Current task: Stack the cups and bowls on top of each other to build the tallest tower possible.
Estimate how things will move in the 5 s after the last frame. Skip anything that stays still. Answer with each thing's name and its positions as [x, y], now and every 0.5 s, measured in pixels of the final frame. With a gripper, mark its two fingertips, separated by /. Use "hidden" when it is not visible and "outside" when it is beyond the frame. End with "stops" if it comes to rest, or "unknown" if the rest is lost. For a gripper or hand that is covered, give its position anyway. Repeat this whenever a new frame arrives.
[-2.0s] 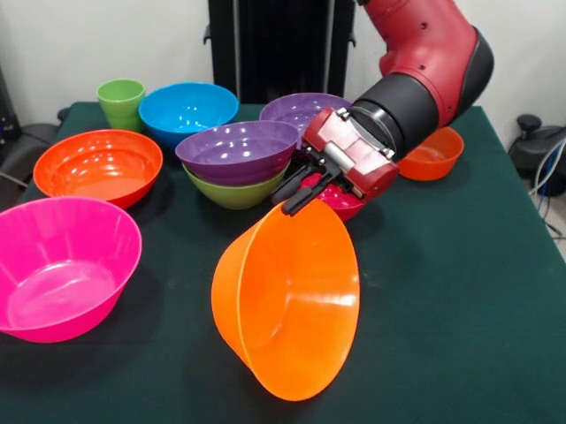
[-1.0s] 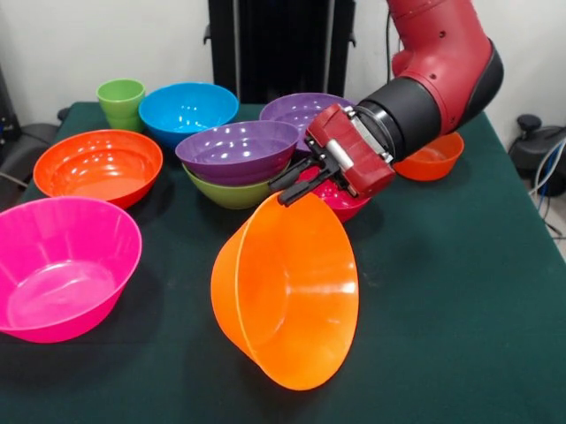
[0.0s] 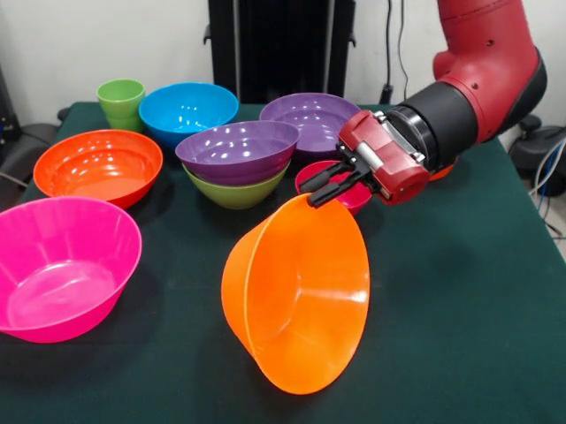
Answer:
large orange bowl: [297, 292] [301, 306] [302, 321] [305, 329] [311, 336] [316, 333] [327, 321] [337, 285] [330, 229] [263, 191] [240, 184]
gripper: [313, 199]/[313, 199] [318, 208]/[318, 208] [323, 220]/[323, 220] [334, 236]/[334, 236] [341, 260]/[341, 260] [345, 266]/[345, 266] [362, 263]/[362, 263] [368, 231]/[368, 231] [332, 167]/[332, 167] [259, 104]/[259, 104] [215, 87]/[215, 87]

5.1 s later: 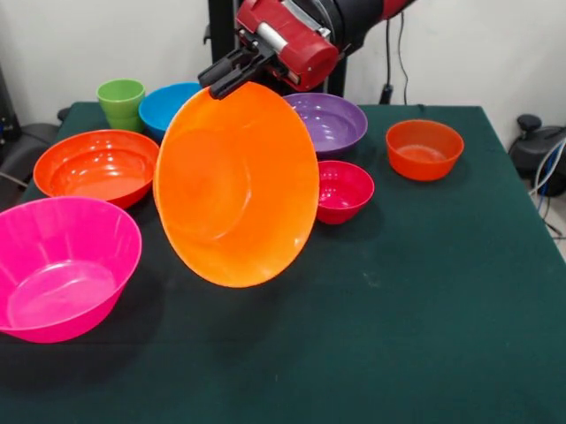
large orange bowl: [236, 184] [225, 189] [231, 212] [221, 230] [213, 233] stops
gripper: [212, 88]/[212, 88] [208, 105]/[208, 105] [216, 126]/[216, 126] [208, 157]/[208, 157] [181, 162]/[181, 162] [175, 162]/[175, 162] [172, 166]/[172, 166] [171, 166]/[171, 166] [176, 165]/[176, 165] [174, 158]/[174, 158] [179, 158]/[179, 158]

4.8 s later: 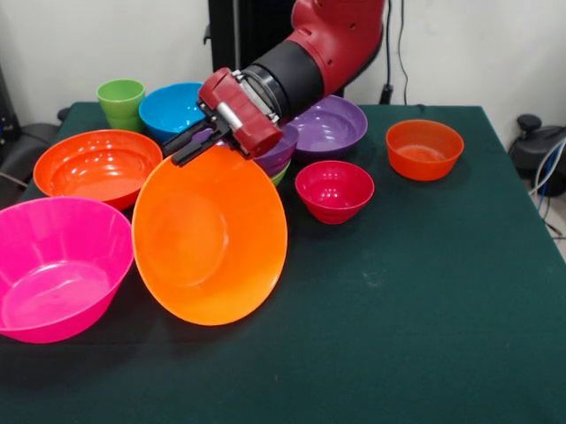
large orange bowl: [210, 234] [214, 236] [217, 238] [221, 252] [246, 273] [243, 276] [242, 278] [240, 281] [237, 284] [235, 288] [233, 291]
gripper: [175, 157]/[175, 157] [189, 160]/[189, 160] [194, 163]/[194, 163] [203, 173]/[203, 173] [226, 192]/[226, 192] [219, 200]/[219, 200] [223, 203]/[223, 203] [221, 207]/[221, 207] [217, 215]/[217, 215] [212, 222]/[212, 222] [208, 227]/[208, 227]

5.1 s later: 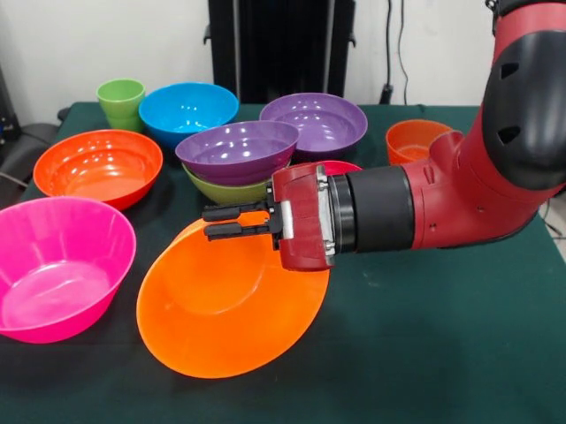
large orange bowl: [233, 291] [230, 294] [228, 296] [230, 293] [234, 291] [236, 290] [240, 288] [247, 288] [248, 288] [246, 289] [239, 294]
gripper: [208, 228]/[208, 228] [203, 234]/[203, 234] [199, 239]/[199, 239] [202, 239]/[202, 237] [209, 261]/[213, 222] [215, 262]/[219, 223] [221, 256]/[227, 218] [244, 258]/[250, 222] [243, 252]/[253, 220] [236, 246]/[252, 218] [217, 254]/[238, 230]

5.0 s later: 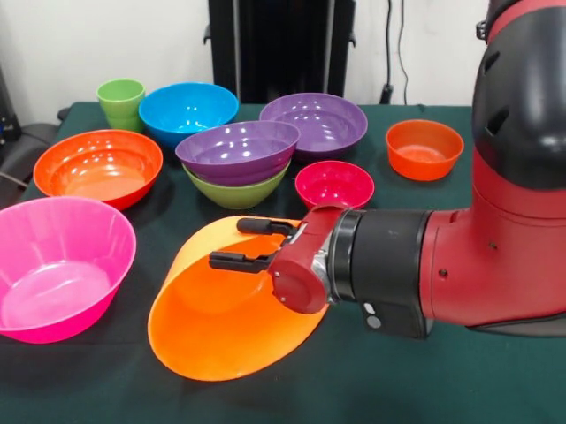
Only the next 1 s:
gripper: [217, 254]/[238, 230] [220, 262]/[241, 241] [241, 287]/[260, 265]

